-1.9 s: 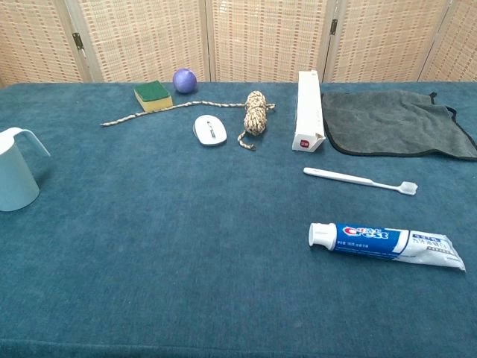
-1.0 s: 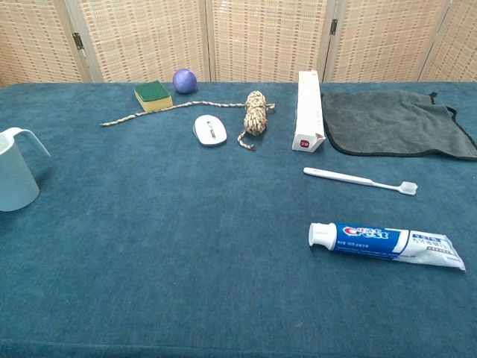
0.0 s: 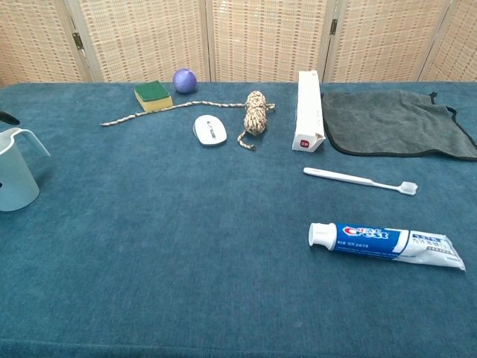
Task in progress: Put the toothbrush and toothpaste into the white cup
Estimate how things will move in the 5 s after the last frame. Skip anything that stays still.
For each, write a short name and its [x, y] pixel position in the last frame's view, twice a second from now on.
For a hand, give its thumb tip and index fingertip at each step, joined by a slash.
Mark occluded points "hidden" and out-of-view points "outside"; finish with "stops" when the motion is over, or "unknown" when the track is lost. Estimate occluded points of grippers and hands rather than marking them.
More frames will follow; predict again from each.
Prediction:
white plastic cup with handle: [9, 169] [9, 169] [16, 163] [68, 152] [174, 162] [208, 182] [216, 187] stops
left robot hand: [1, 185]/[19, 123] [10, 175]/[16, 120] [17, 174]/[25, 124] [67, 166]/[81, 119] [168, 179]/[190, 123] [208, 199]/[231, 142] [230, 192]/[251, 117] [132, 142]/[154, 54] [27, 125]/[34, 37] outside outside
right robot hand: outside outside outside outside outside outside outside outside outside [476, 145]/[459, 117] [409, 153]/[397, 133]

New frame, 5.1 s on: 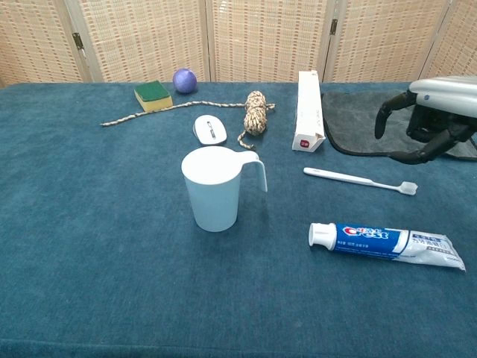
white toothbrush: [360, 181] [360, 181] [360, 181] [360, 181] [359, 181] [390, 186] [411, 187] [411, 187] [407, 186] [366, 190] [360, 190]
right robot hand: [389, 155]/[378, 137] [355, 166]/[355, 151] [322, 175]/[325, 163] [319, 183]/[321, 169] [317, 201]/[317, 189] [374, 221]/[371, 207] [422, 190]/[408, 176] [470, 172]/[441, 175] [439, 175]/[415, 177] [359, 169]/[336, 170] [368, 194]/[340, 196]

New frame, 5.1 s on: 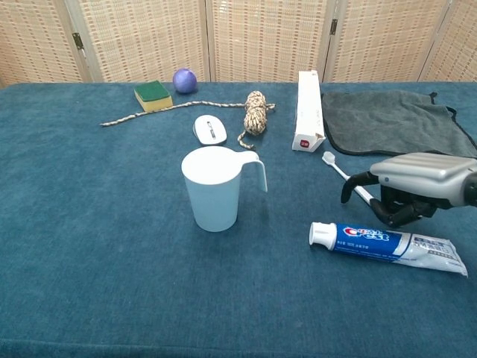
white toothbrush: [360, 190] [361, 187] [362, 183] [362, 183] [362, 183] [363, 183] [368, 187] [357, 172] [315, 128] [241, 100] [197, 93]
right robot hand: [372, 201]/[344, 202] [399, 201]/[370, 202] [416, 184]/[391, 177] [368, 193]/[364, 171] [351, 191]/[351, 178] [351, 190]/[353, 181] [353, 190]/[361, 183] [340, 170]/[350, 165] [302, 124]/[312, 120] [227, 94]/[239, 92] [182, 86]/[196, 87]

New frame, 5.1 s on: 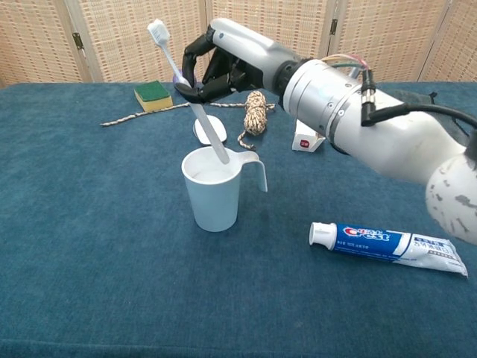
white toothbrush: [189, 92] [187, 128] [192, 160] [190, 170] stops
blue and white toothpaste tube: [388, 246] [388, 246] [388, 246] [388, 246] [388, 246] [387, 246] [361, 215] [329, 180] [308, 164] [333, 179] [360, 196]
right robot hand: [175, 85]/[189, 87] [180, 116]/[183, 102] [219, 132]/[205, 98] [301, 160]/[277, 118] [363, 234]/[333, 193] [351, 250]/[334, 218] [335, 210]/[327, 176] [319, 162]/[318, 122] [317, 140]/[321, 92] [356, 151]/[350, 99] [413, 163]/[384, 99]

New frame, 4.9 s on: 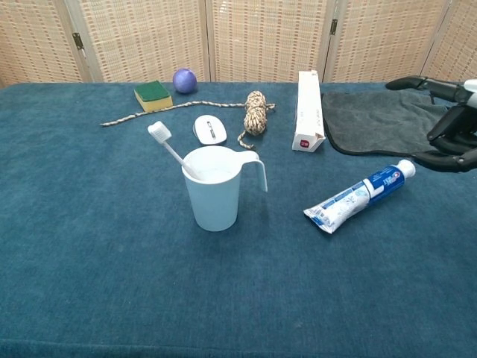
blue and white toothpaste tube: [360, 196] [359, 198] [359, 198] [355, 194] [356, 201] [355, 188] [344, 146] [304, 82] [252, 71] [219, 99] [218, 137]
right robot hand: [413, 156]/[387, 86] [411, 192]/[373, 151] [367, 215]/[342, 192] [352, 213]/[330, 192] [348, 214]/[330, 196] [340, 195]/[329, 174] [338, 141]/[335, 110] [313, 59]/[323, 28] [259, 40]/[271, 12] [219, 75]/[229, 39] [213, 114]/[212, 75]

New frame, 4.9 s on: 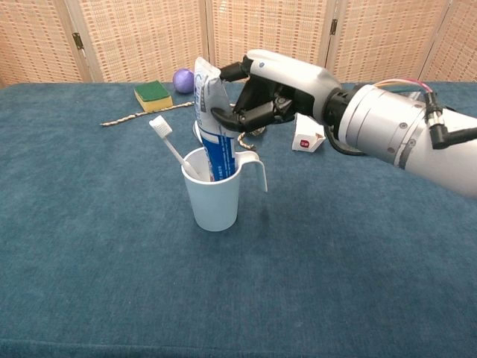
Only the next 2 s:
blue and white toothpaste tube: [217, 134] [223, 150] stops
right robot hand: [212, 111]/[216, 77] [214, 124]/[197, 70] [310, 86]/[286, 23] [432, 77]/[404, 14] outside

